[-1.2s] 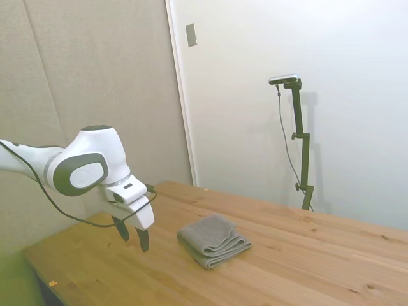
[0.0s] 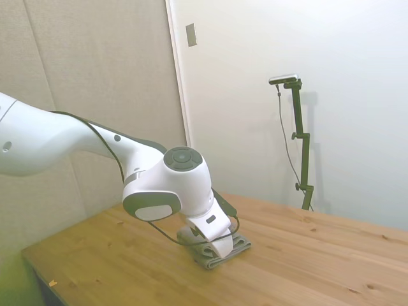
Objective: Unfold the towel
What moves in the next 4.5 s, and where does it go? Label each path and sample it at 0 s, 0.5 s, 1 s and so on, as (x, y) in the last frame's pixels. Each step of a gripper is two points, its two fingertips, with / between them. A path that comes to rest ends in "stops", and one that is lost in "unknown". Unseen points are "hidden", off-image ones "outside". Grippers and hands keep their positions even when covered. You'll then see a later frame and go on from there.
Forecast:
gray towel: (214, 241) (214, 241) (214, 241) (213, 241) (213, 241) (212, 236) (209, 225) (205, 224) (202, 225) (200, 226)
gripper: (216, 255)/(199, 235) (209, 256)/(192, 236) (207, 255)/(191, 236) (205, 252)/(194, 238) (203, 243)/(199, 239) (198, 212)/(198, 212) (190, 182)/(190, 182) (182, 177)/(182, 177) (175, 185)/(175, 185) (168, 180)/(165, 178)

